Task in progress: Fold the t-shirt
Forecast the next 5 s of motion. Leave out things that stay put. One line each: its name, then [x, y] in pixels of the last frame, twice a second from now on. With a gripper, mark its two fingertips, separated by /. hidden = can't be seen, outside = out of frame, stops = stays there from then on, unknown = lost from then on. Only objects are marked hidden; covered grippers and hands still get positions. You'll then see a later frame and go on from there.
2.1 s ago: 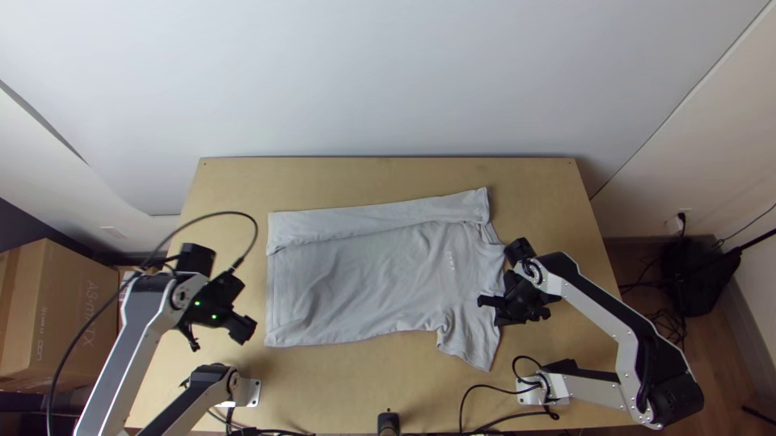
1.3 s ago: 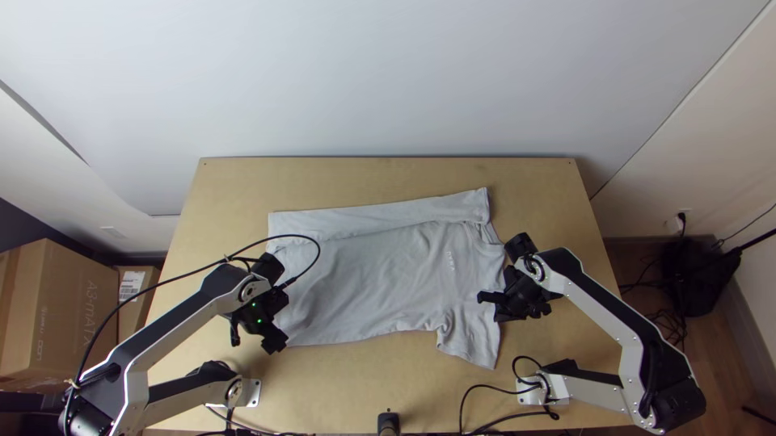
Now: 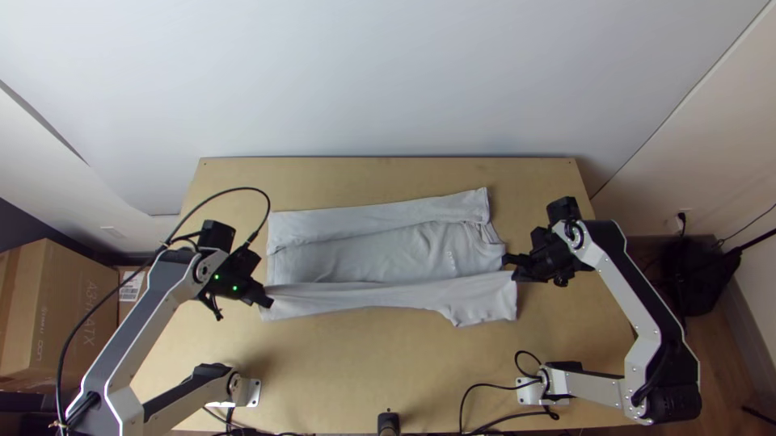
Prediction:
light grey t-shirt: [388, 259] [385, 251] [382, 242] [381, 237] [381, 237] [381, 237] [381, 237] [382, 236] [353, 240] [281, 249] [281, 242]
robot's left gripper: [251, 289]/[278, 304] [262, 253]/[262, 253] [265, 228]/[265, 228] [255, 217]/[282, 224] [242, 215]/[269, 216] [250, 243]/[272, 241] [268, 245]/[288, 245] [294, 238]/[315, 243] [260, 247]/[281, 248] [180, 252]/[210, 252] [185, 212]/[222, 227]
robot's right gripper: [513, 279]/[513, 279] [486, 237]/[513, 241] [486, 207]/[486, 207] [456, 191]/[483, 196] [474, 174]/[503, 181] [494, 160]/[512, 180] [493, 160]/[510, 181] [491, 159]/[508, 179] [489, 159]/[508, 178] [493, 166]/[515, 185] [494, 173]/[520, 190]

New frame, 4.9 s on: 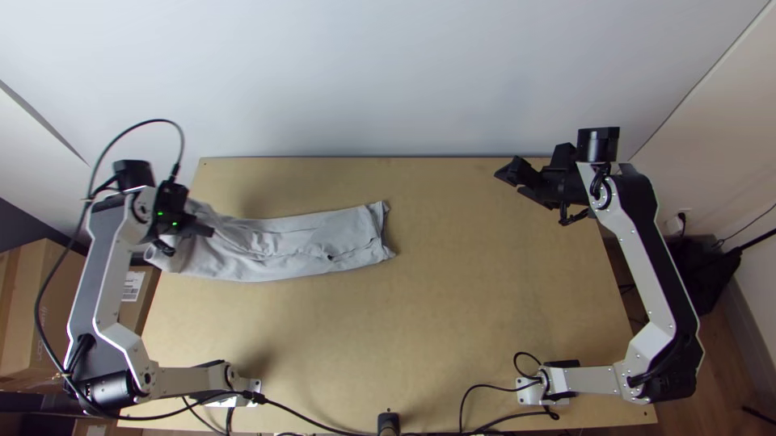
light grey t-shirt: [273, 242] [312, 242] [329, 241] [331, 238] [332, 237] [332, 237] [333, 237] [353, 232] [434, 208] [505, 195] [541, 195]
robot's left gripper: [173, 218]/[210, 229] [247, 203]/[279, 226] [304, 196]/[332, 219] [347, 207]/[369, 232] [366, 189]/[393, 213] [281, 129]/[325, 141] [189, 130]/[234, 129] [145, 143]/[191, 139] [142, 145]/[187, 140] [137, 144]/[181, 138] [138, 143]/[181, 137]
robot's right gripper: [493, 171]/[519, 188] [498, 180]/[524, 197] [500, 194]/[526, 211] [501, 211]/[527, 226] [459, 223]/[482, 233] [387, 218]/[409, 224] [355, 220]/[378, 225] [374, 220]/[397, 226] [463, 193]/[481, 207] [538, 188]/[553, 207] [577, 196]/[593, 216]

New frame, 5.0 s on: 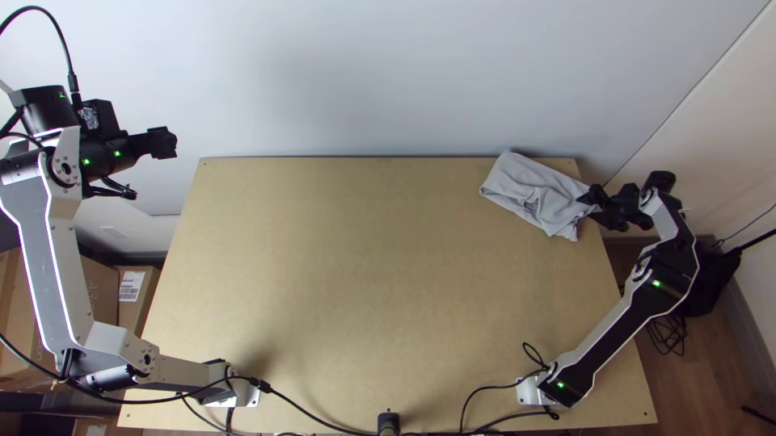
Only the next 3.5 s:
robot's left gripper: [138, 143]/[181, 137] [135, 138]/[178, 132] [134, 176]/[179, 171] [154, 222]/[198, 218] [181, 248]/[221, 244] [192, 260]/[230, 258] stops
robot's right gripper: [577, 196]/[593, 216] [650, 145]/[681, 161] [642, 110]/[695, 116] [604, 214]/[662, 212] [575, 247]/[622, 248] [538, 260]/[572, 264] [544, 260]/[579, 266] [544, 260]/[579, 266]

